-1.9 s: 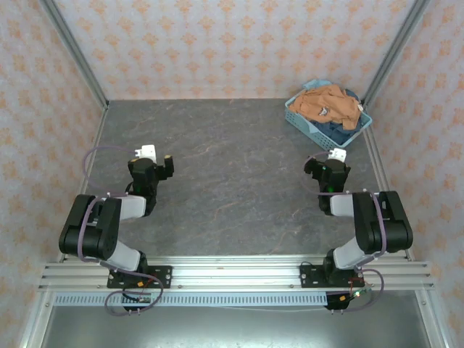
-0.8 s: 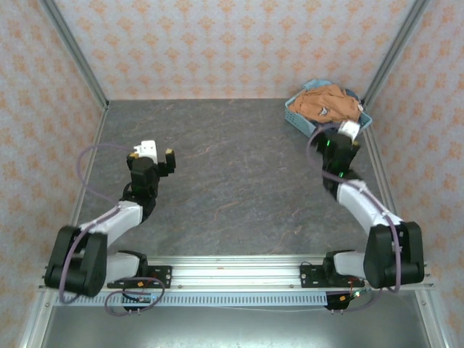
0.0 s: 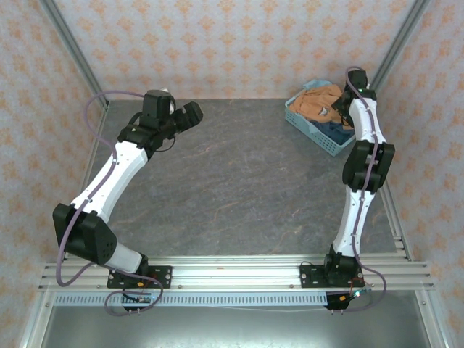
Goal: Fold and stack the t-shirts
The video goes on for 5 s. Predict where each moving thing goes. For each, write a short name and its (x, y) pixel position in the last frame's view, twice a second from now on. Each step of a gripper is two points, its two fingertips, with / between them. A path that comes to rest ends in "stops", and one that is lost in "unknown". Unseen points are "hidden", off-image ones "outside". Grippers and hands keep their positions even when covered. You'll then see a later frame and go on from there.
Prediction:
orange t-shirt with cartoon print: (326, 105) (324, 100) (313, 87) (229, 138) (212, 150) (212, 150) (214, 148) (225, 165) (232, 175) (234, 176) (232, 165)
robot's left gripper: (176, 122)/(196, 111) (173, 124)/(192, 114) (168, 127)/(188, 117) (150, 140)/(172, 128) (174, 162)/(197, 154) (193, 166)/(204, 161) (178, 147)/(178, 147) (149, 166)/(149, 166) (166, 168)/(184, 160) (227, 175)/(245, 178) (227, 146)/(228, 146)
robot's right gripper: (340, 108)/(352, 120) (344, 96)/(344, 96) (325, 42)/(326, 42) (191, 136)/(207, 137) (247, 131)/(259, 138) (245, 145)/(253, 150) (261, 143)/(261, 143) (293, 164)/(293, 164) (295, 192)/(295, 192) (298, 198)/(298, 198) (302, 202)/(302, 202)

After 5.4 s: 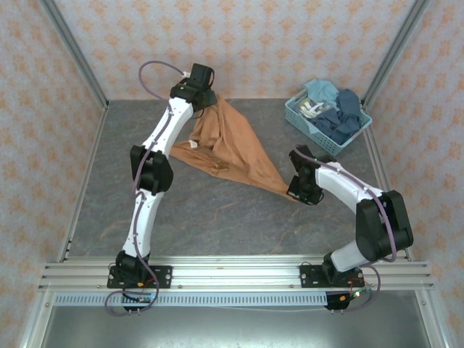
orange t-shirt with cartoon print: (230, 151) (237, 156) (238, 156) (228, 166) (218, 176) (218, 175) (219, 174) (223, 172) (229, 169) stops
robot's left gripper: (200, 101)/(207, 98) (182, 151)/(198, 145) (192, 158)/(202, 151) (181, 172)/(183, 170) (169, 189)/(171, 188) (169, 189)/(170, 189) (170, 189)/(170, 189) (169, 189)/(170, 188) (165, 186)/(174, 175) (194, 198)/(200, 189) (194, 193)/(199, 187)
robot's right gripper: (300, 200)/(300, 200) (300, 201)/(300, 201) (299, 202)/(300, 202) (253, 168)/(268, 168) (198, 175)/(214, 170) (194, 183)/(204, 180) (210, 169)/(210, 169) (260, 135)/(260, 135) (272, 132)/(285, 136) (277, 168)/(292, 174) (270, 173)/(271, 173)

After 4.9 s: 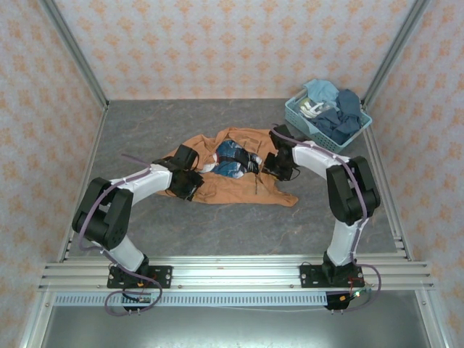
robot's left gripper: (194, 194)/(199, 187) (192, 192)/(198, 184) (196, 193)/(202, 184) (205, 191)/(208, 186) (203, 195)/(207, 189) (207, 192)/(208, 190) (199, 185)/(199, 185) (180, 216)/(180, 216) (170, 233)/(182, 221) (183, 227)/(185, 226) (170, 218)/(170, 218)
robot's right gripper: (266, 173)/(273, 176) (290, 157)/(290, 157) (295, 162)/(305, 167) (299, 169)/(310, 174) (300, 168)/(311, 173) (300, 173)/(311, 178) (305, 182)/(315, 188) (305, 183)/(315, 189) (302, 186)/(313, 191) (300, 192)/(312, 199) (297, 200)/(307, 207)

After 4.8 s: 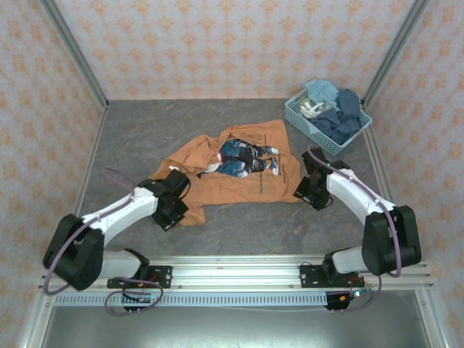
orange t-shirt with cartoon print: (230, 170) (231, 168) (232, 166) (212, 142) (197, 140) (194, 128) (198, 135) (202, 149) (207, 162) (216, 172) (219, 174)
robot's left gripper: (177, 221)/(177, 221) (167, 221)/(168, 220) (165, 217)/(165, 216) (135, 135)/(135, 135) (62, 92)/(62, 92) (101, 59)/(101, 59) (78, 14)/(78, 14) (167, 192)/(167, 192) (168, 226)/(168, 226) (162, 237)/(162, 237) (159, 242)/(159, 242)
robot's right gripper: (300, 197)/(311, 204) (297, 199)/(305, 206) (302, 200)/(302, 200) (297, 116)/(297, 116) (308, 86)/(308, 86) (274, 60)/(274, 60) (296, 17)/(296, 17) (277, 151)/(277, 151) (292, 196)/(292, 196) (299, 213)/(299, 213) (304, 210)/(313, 216)

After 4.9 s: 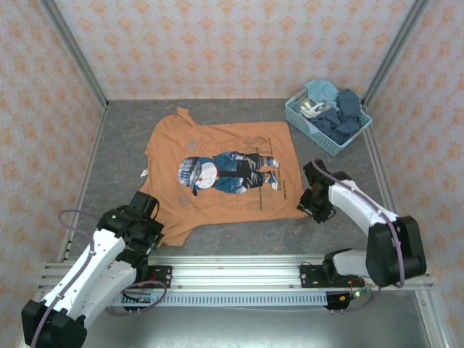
orange t-shirt with cartoon print: (219, 174) (219, 174) (219, 174) (220, 174) (220, 167) (220, 162) (220, 159) (220, 159) (220, 159) (221, 165) (221, 175)
robot's left gripper: (158, 242)/(159, 242) (162, 242)/(162, 242) (162, 242)/(162, 242) (158, 236)/(158, 236) (163, 187)/(163, 187) (164, 161)/(164, 161) (161, 149)/(161, 149) (150, 150)/(166, 145) (144, 198)/(152, 191) (143, 197)/(143, 197) (137, 223)/(138, 222)
robot's right gripper: (304, 211)/(312, 217) (303, 217)/(309, 222) (303, 213)/(306, 216) (305, 212)/(305, 212) (304, 198)/(304, 198) (301, 185)/(301, 185) (297, 173)/(297, 173) (292, 165)/(301, 173) (295, 187)/(305, 196) (300, 195)/(301, 196) (306, 215)/(307, 216)

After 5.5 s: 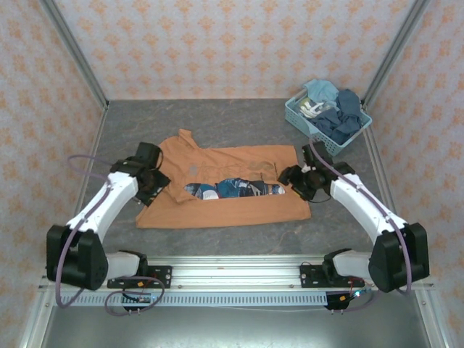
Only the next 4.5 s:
orange t-shirt with cartoon print: (221, 186) (221, 186) (221, 186) (221, 185) (221, 185) (221, 185) (219, 191) (216, 198) stops
robot's left gripper: (151, 197)/(162, 185) (172, 203)/(181, 194) (186, 187)/(186, 187) (199, 179)/(199, 179) (182, 178)/(194, 174) (147, 223)/(150, 220) (139, 233)/(142, 229) (129, 198)/(136, 188) (158, 147)/(168, 139) (177, 140)/(181, 137)
robot's right gripper: (282, 182)/(294, 191) (264, 173)/(275, 181) (264, 173)/(275, 181) (264, 174)/(275, 182) (265, 176)/(276, 184) (287, 201)/(295, 207) (287, 213)/(295, 218) (284, 196)/(297, 203) (283, 157)/(294, 163) (285, 157)/(295, 163)

